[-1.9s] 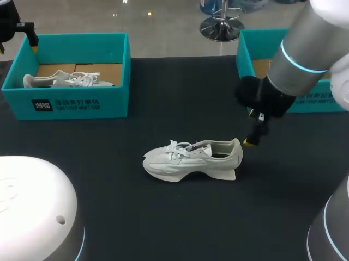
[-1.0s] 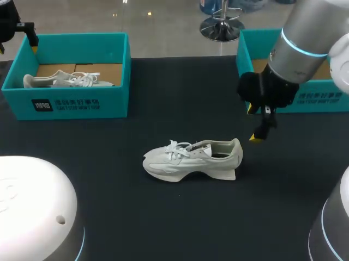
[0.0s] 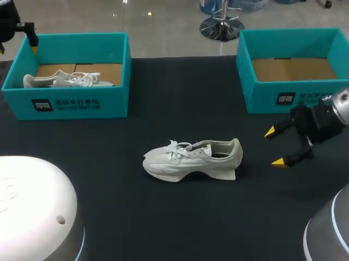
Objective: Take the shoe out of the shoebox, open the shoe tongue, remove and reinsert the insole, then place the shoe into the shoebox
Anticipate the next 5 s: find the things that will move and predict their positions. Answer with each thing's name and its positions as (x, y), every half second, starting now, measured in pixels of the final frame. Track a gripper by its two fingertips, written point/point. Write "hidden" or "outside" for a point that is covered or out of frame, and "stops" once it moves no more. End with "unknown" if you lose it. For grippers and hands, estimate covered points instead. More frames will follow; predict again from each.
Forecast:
robot's right gripper: (273, 164)/(267, 140) (271, 161)/(265, 138) (271, 167)/(266, 143) (266, 168)/(264, 146) (257, 170)/(256, 148) (246, 173)/(245, 150) (236, 172)/(234, 150) (232, 175)/(230, 153) (228, 175)/(226, 153) stops

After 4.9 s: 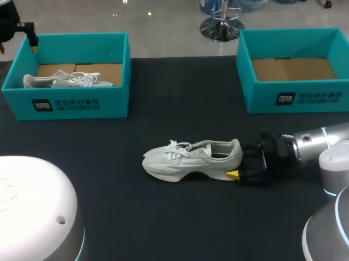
robot's left gripper: (33, 52)/(3, 52) (40, 54)/(9, 58) (64, 76)/(34, 83) (70, 85)/(38, 88) (81, 85)/(52, 95) (87, 92)/(67, 110) (81, 90)/(74, 110) (80, 90)/(77, 109) (84, 87)/(85, 107) (80, 92)/(95, 106) (86, 109)/(113, 116)

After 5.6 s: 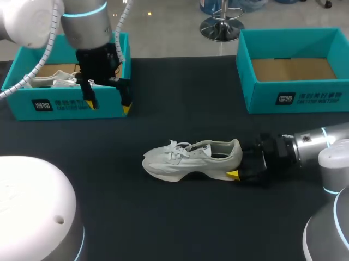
robot's left gripper: (96, 108)/(124, 112) (133, 129)/(161, 132) (158, 129)/(187, 132) (178, 137)/(207, 142) (184, 146)/(211, 153) (178, 145)/(203, 152) (187, 146)/(196, 149) (182, 142)/(183, 142) (166, 140)/(173, 142) (167, 141)/(183, 144) (164, 144)/(165, 144)

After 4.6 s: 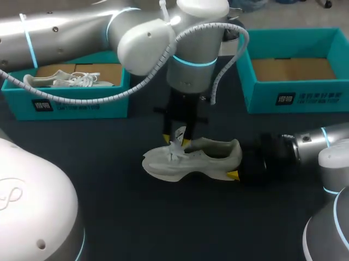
robot's left gripper: (169, 142)/(181, 144) (162, 145)/(163, 145) (152, 141)/(165, 143) (156, 138)/(169, 141) (155, 146)/(157, 146) (157, 134)/(173, 141) (155, 120)/(173, 142) (165, 118)/(170, 147) (181, 129)/(183, 143) (201, 140)/(201, 141) (206, 140)/(206, 140)

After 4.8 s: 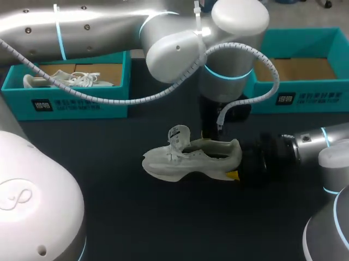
robot's left gripper: (205, 138)/(205, 139) (204, 143)/(204, 143) (202, 155)/(202, 155) (204, 163)/(204, 163) (206, 163)/(206, 164) (207, 159)/(206, 165) (210, 159)/(209, 166) (206, 159)/(205, 167) (203, 165)/(203, 168) (203, 167)/(203, 167) (204, 163)/(204, 163)

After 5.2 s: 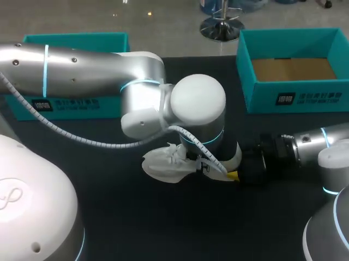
blue-bottomed insole: hidden hidden (196, 158) (203, 156) hidden hidden hidden (236, 98) (227, 83) (213, 58) (199, 33)
robot's left gripper: (203, 160)/(203, 160) (198, 153)/(198, 154) (198, 156)/(198, 156) (211, 155)/(211, 158) (211, 148)/(210, 169) (213, 149)/(213, 161) (219, 152)/(219, 154) (240, 118)/(240, 120) (238, 47)/(239, 48) (206, 17)/(206, 17) (201, 10)/(200, 11)

